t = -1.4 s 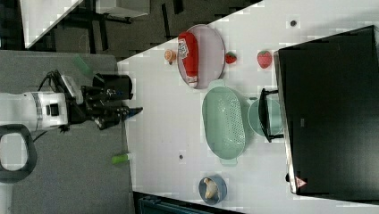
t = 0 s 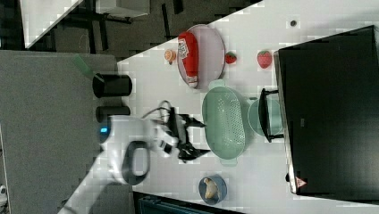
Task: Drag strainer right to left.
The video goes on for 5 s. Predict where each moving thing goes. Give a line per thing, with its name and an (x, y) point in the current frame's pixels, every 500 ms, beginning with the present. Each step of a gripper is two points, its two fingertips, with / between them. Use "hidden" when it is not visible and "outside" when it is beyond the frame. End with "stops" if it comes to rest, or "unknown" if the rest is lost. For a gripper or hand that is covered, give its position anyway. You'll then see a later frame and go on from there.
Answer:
green oval strainer: (224, 123) (224, 123) (223, 125) (215, 125) (201, 125) (189, 126) (180, 125) (169, 128) (160, 131) (154, 133) (153, 133)
black robot gripper: (205, 125)/(210, 151) (218, 122)/(221, 147) (225, 122)/(226, 147) (214, 122)/(217, 145) (196, 121)/(200, 142) (189, 119)/(192, 139) (177, 119)/(180, 139) (166, 121)/(168, 141) (159, 125)/(159, 144) (153, 127)/(154, 146) (156, 130)/(161, 151)

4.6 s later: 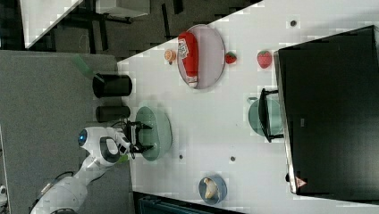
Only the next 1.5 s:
black robot gripper: (152, 128)/(153, 147) (156, 129)/(162, 151) (152, 118)/(166, 148) (148, 108)/(169, 146)

